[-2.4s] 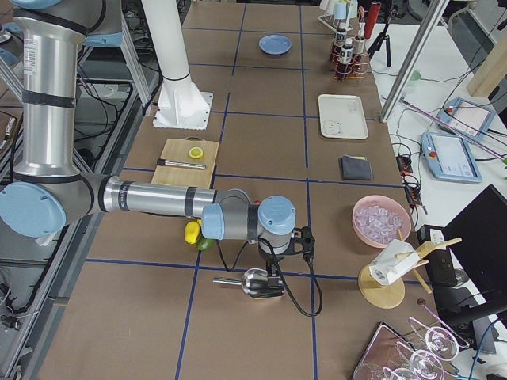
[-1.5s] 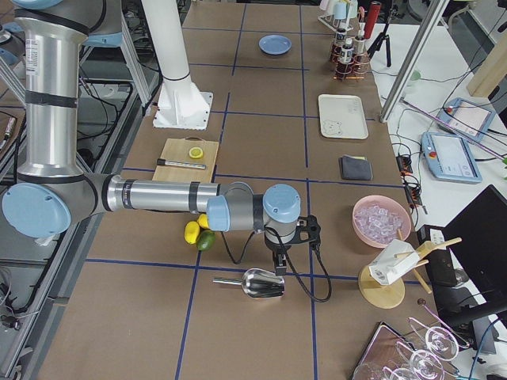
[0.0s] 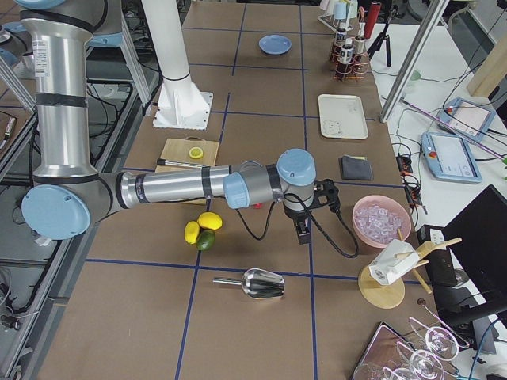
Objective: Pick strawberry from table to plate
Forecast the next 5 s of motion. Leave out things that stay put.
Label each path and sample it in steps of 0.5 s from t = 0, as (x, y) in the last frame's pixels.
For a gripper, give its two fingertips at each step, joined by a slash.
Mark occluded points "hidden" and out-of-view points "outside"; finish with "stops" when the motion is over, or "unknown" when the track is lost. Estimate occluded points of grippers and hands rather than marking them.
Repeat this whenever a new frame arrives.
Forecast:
blue plate: (275, 44) (275, 44) (275, 44) (273, 45) (272, 45) (274, 62) (277, 82) (279, 101) (275, 106) (270, 110) (268, 112)
left gripper: outside outside (280, 30)/(280, 27) (279, 34)/(279, 31) (277, 38)/(277, 36) (277, 54)/(277, 52) (278, 73)/(278, 71) (279, 91)/(279, 89) (275, 95)/(275, 93) (271, 99)/(271, 97) outside
right gripper: (305, 243)/(303, 237) (300, 249)/(298, 242) (295, 254)/(293, 248) (293, 255)/(292, 249) (292, 256)/(290, 249) (290, 256)/(289, 250) (289, 257)/(287, 251) (288, 258)/(286, 252) (288, 258)/(286, 252) (288, 258)/(286, 252) (292, 241)/(290, 235)

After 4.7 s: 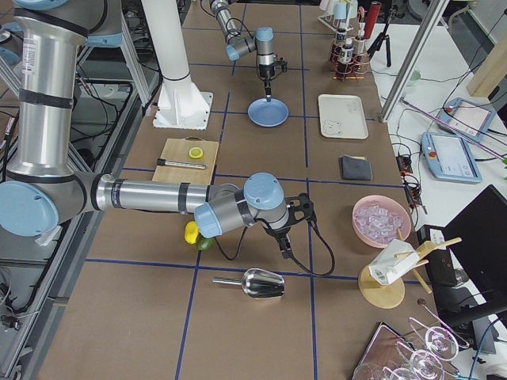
small red strawberry: hidden hidden hidden (257, 204) (257, 204) (257, 204) (257, 204) (257, 204) (260, 191) (266, 163) (272, 135)
right gripper: (288, 258)/(286, 252) (296, 225)/(294, 219) (304, 191)/(302, 186) (301, 179)/(300, 175) (288, 190)/(285, 185) (274, 201)/(271, 195) (266, 205)/(264, 200) (263, 209)/(260, 203) (263, 197)/(261, 191) (269, 167)/(267, 163) (274, 138)/(272, 134)

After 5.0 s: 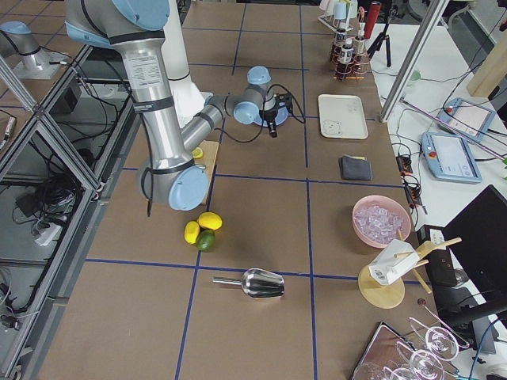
small red strawberry: (273, 134) (270, 125) (267, 116) (266, 112) stops
right gripper: (274, 137)/(273, 133) (271, 128)/(270, 124) (268, 120)/(267, 116) (272, 115)/(272, 111) (283, 113)/(283, 110) (295, 128)/(294, 123) (308, 186)/(307, 181) (300, 228)/(298, 223) (276, 259)/(275, 253) (254, 288)/(254, 281) (256, 283)/(256, 276)

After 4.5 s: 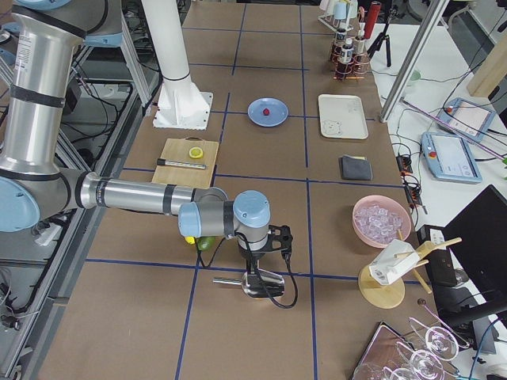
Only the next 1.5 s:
right gripper: (253, 288)/(253, 282) (255, 283)/(255, 277) (257, 279)/(257, 273) (257, 278)/(257, 272)

